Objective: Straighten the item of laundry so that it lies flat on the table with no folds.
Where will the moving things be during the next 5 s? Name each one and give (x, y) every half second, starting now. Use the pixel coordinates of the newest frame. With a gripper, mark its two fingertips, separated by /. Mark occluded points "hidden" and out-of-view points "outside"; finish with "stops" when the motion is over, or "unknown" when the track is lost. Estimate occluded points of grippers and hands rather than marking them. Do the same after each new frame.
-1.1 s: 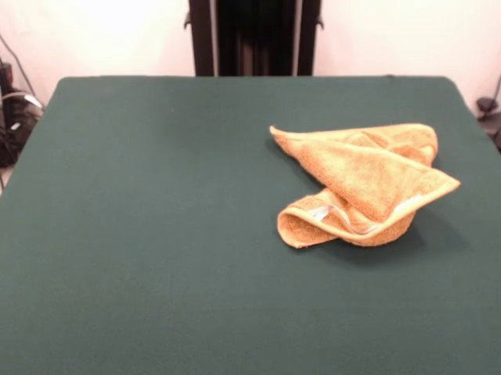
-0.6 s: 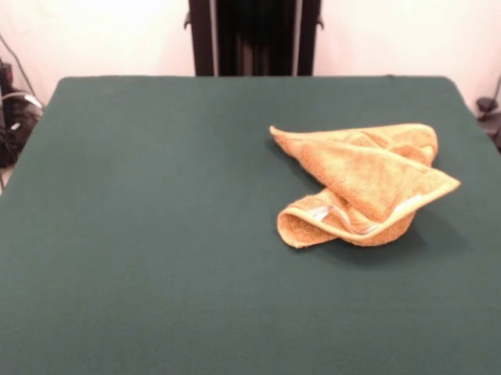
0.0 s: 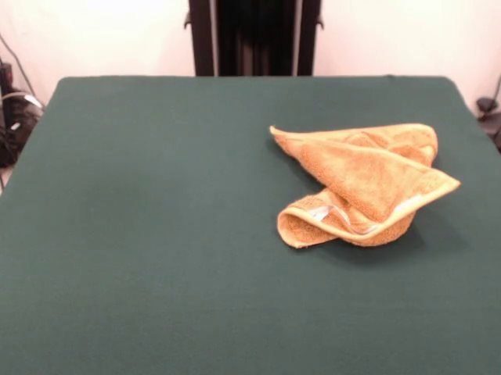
gripper: outside outside (343, 13)/(305, 10) (348, 29)/(307, 26) (357, 47)/(313, 43) (363, 64)/(317, 60) (417, 92)/(368, 88) (474, 127)/(414, 122) (470, 213)/(398, 204) (461, 270)/(393, 262) (446, 275)/(381, 267)

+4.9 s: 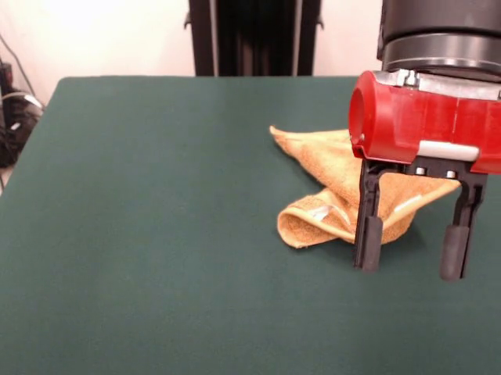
gripper: (449, 279)/(384, 271) (422, 232)/(359, 224) (416, 167)/(352, 158) (424, 160)/(356, 151) (445, 175)/(376, 166) (467, 183)/(397, 176) (450, 189)/(382, 182) (436, 196)/(372, 188) (429, 200)/(367, 192) (445, 199)/(385, 192) (486, 194)/(426, 189)

